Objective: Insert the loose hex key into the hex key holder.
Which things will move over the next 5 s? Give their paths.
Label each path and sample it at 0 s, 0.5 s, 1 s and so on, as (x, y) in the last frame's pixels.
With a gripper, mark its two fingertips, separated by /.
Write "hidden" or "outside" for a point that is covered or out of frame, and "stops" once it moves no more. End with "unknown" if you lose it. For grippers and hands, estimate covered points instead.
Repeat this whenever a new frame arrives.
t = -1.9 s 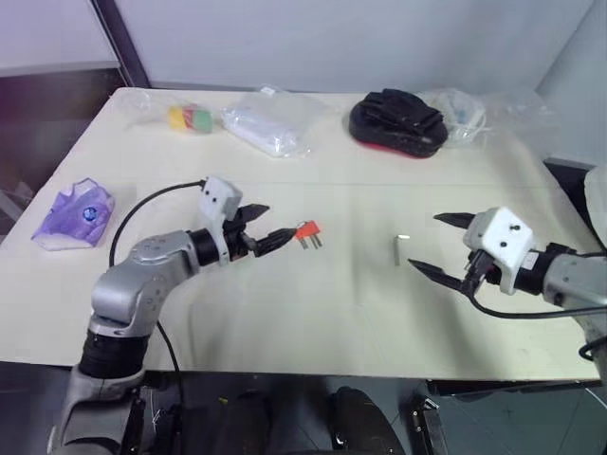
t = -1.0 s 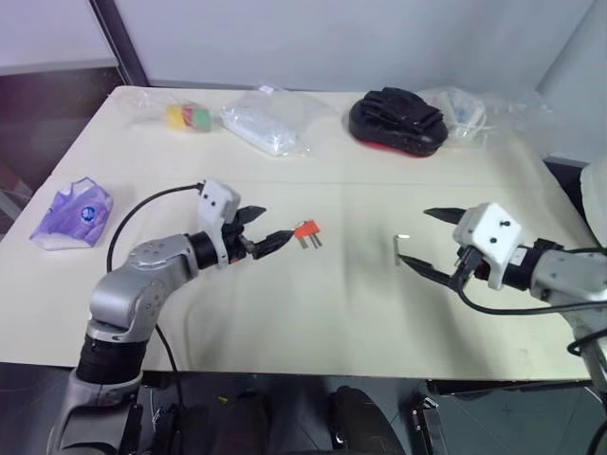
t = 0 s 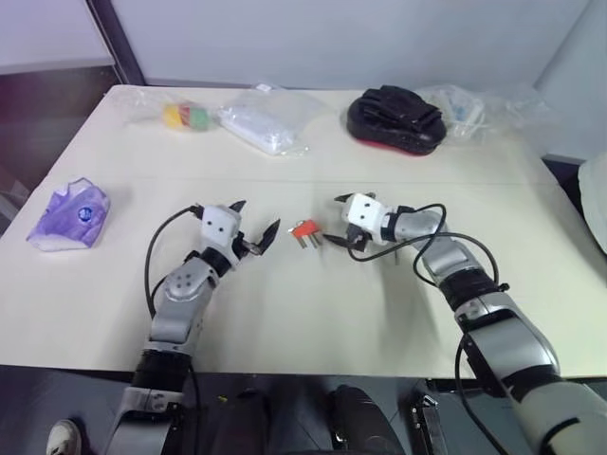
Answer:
orange hex key holder: (305, 230) (291, 233) (289, 234) (287, 234) (286, 232) (297, 224) (330, 199) (322, 196) (323, 197) (323, 198) (318, 200)
left gripper: (247, 200)/(281, 218) (245, 217)/(273, 241) (238, 221)/(266, 246) (241, 216)/(268, 244) (242, 215)/(269, 243) (251, 208)/(277, 237) (288, 183)/(305, 213) (316, 183)/(326, 212) (327, 191)/(333, 205) (333, 196)/(337, 201) (327, 199)/(331, 203)
right gripper: (334, 199)/(322, 235) (309, 211)/(298, 246) (297, 217)/(286, 252) (302, 217)/(288, 247) (298, 222)/(289, 240) (306, 217)/(302, 232) (340, 190)/(341, 210) (336, 183)/(335, 207) (336, 184)/(335, 208) (337, 182)/(334, 211) (359, 166)/(342, 212)

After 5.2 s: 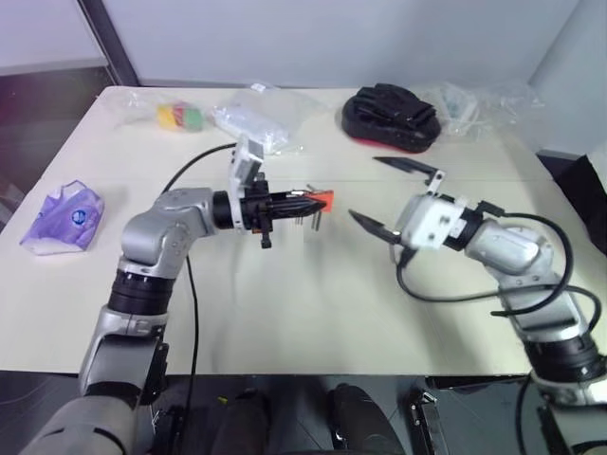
orange hex key holder: (314, 202) (303, 207) (300, 209) (297, 207) (296, 207) (302, 197) (307, 188) (306, 185) stops
silver hex key: (394, 245) (394, 245) (391, 245) (391, 245) (388, 245) (369, 170) (351, 96) (334, 116) (329, 129) (326, 135) (326, 136)
left gripper: (322, 200)/(327, 204) (311, 206)/(316, 209) (308, 208)/(313, 211) (306, 206)/(311, 209) (304, 205)/(309, 209) (310, 195)/(315, 199) (316, 185)/(321, 189) (314, 182)/(318, 186) stops
right gripper: (373, 157)/(348, 210) (410, 202)/(351, 223) (409, 232)/(362, 241) (405, 238)/(364, 243) (390, 244)/(383, 245) (371, 167)/(365, 169) (353, 90)/(347, 93) (335, 111)/(329, 115) (330, 126)/(324, 129) (328, 132)/(322, 135) (328, 133)/(321, 136)

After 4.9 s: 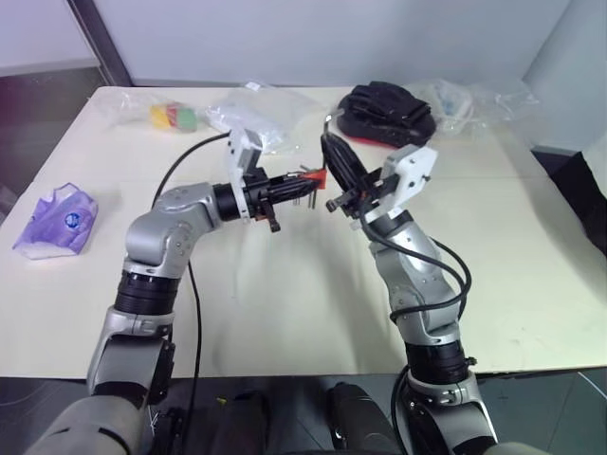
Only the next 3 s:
orange hex key holder: (308, 182) (308, 183) (309, 183) (310, 183) (317, 201) (325, 224) (333, 246)
silver hex key: (326, 136) (323, 138) (326, 141) (325, 164) (330, 199) (336, 222) (342, 246)
left gripper: (315, 179)/(320, 183) (316, 179)/(321, 183) (317, 179)/(322, 183) (317, 179)/(322, 183) (324, 196)/(329, 199) (333, 216)/(339, 219) (342, 237)/(348, 239)
right gripper: (328, 133)/(322, 136) (325, 135)/(319, 137) (328, 136)/(321, 139) (339, 132)/(311, 145) (367, 158)/(329, 175) (395, 191)/(357, 206) (424, 225)/(385, 237)

